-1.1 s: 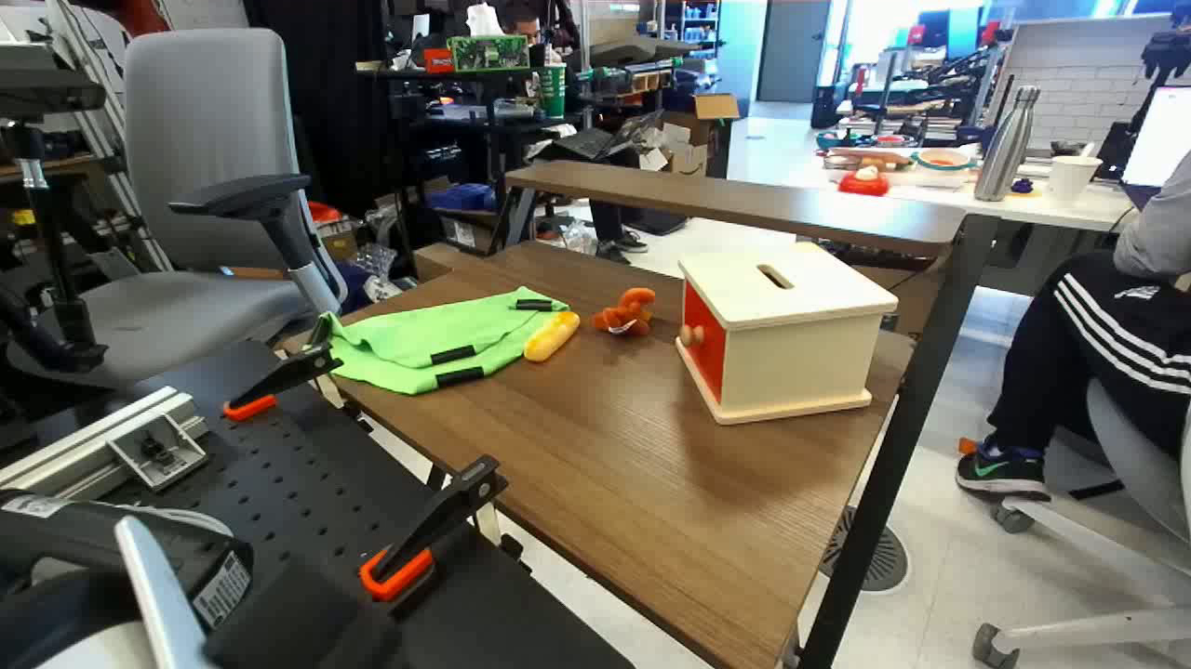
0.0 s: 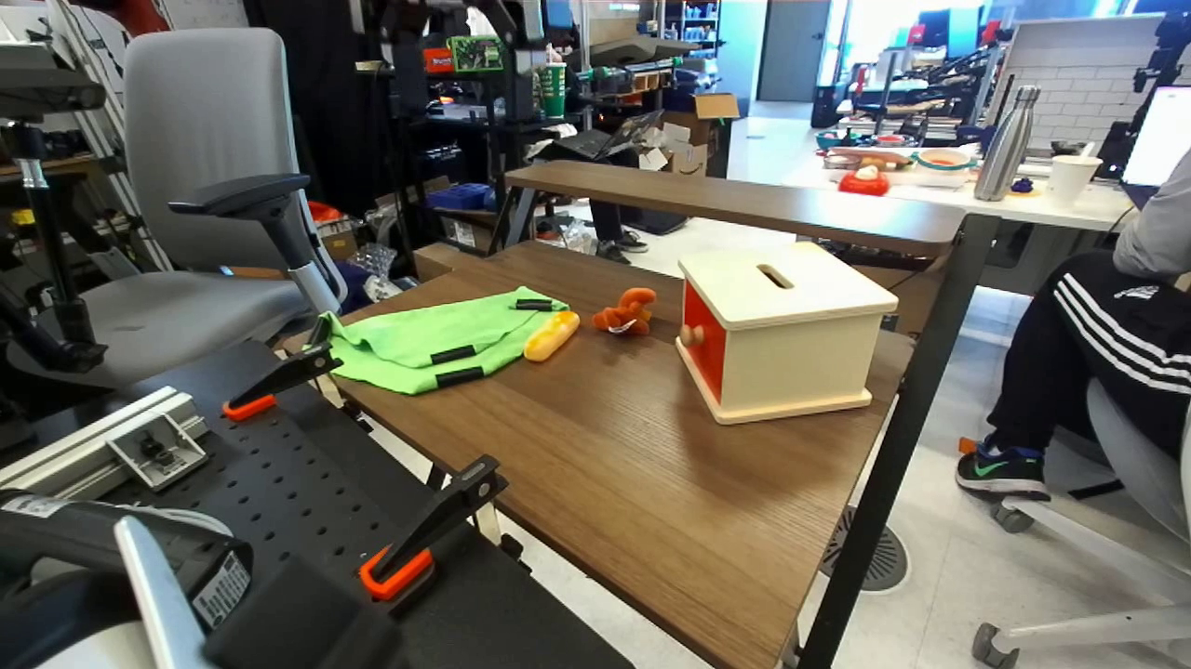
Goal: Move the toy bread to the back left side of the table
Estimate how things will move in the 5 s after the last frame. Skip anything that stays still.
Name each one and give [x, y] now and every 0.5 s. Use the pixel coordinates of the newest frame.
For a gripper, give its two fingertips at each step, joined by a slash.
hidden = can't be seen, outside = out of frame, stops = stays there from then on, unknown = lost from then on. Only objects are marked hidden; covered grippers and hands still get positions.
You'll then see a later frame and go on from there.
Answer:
yellow toy bread: [551, 336] [551, 336] [551, 336] [551, 336] [551, 336] [553, 337] [550, 321] [535, 276] [525, 263] stops
gripper: [520, 120]/[423, 110] [577, 226]/[492, 217] [564, 285]/[486, 271] [566, 314]/[494, 297] [578, 334]/[515, 314] [576, 351]/[531, 335] [575, 340]/[552, 332] [553, 293]/[530, 286] [518, 232]/[495, 227] [512, 243]/[490, 238] [534, 272]/[514, 268]

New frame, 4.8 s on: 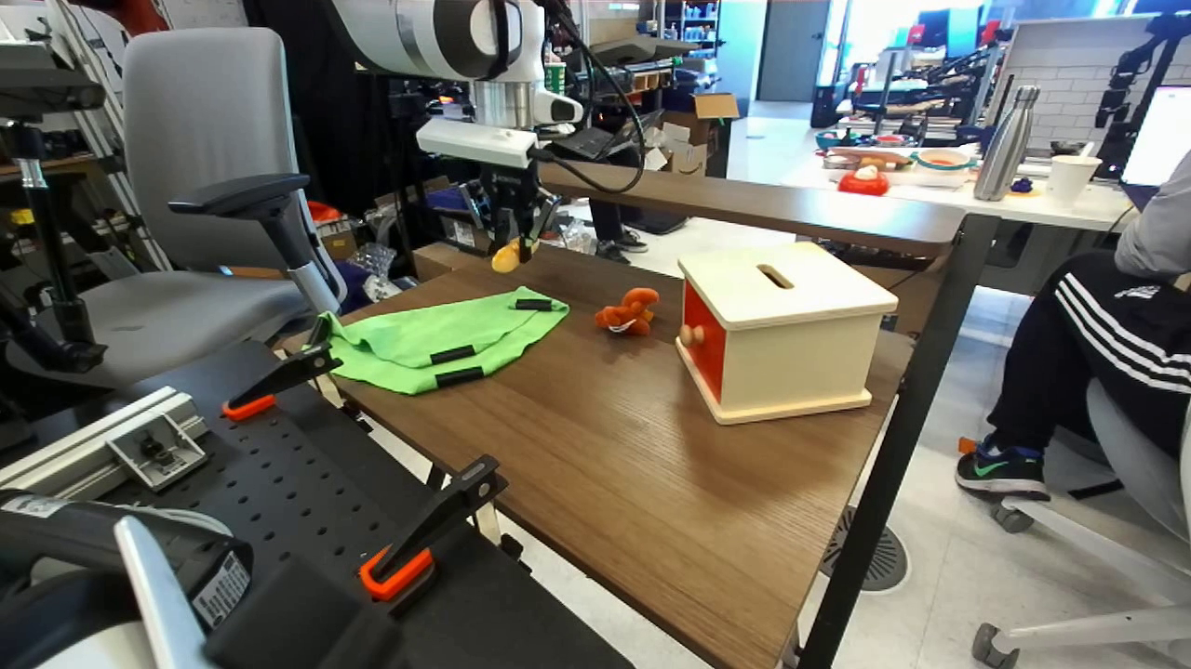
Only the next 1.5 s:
yellow toy bread: [512, 255] [531, 264] [543, 269] [543, 269]
gripper: [525, 260]/[505, 256] [549, 278]/[529, 274] [566, 276]/[527, 269] [563, 241]/[513, 232]

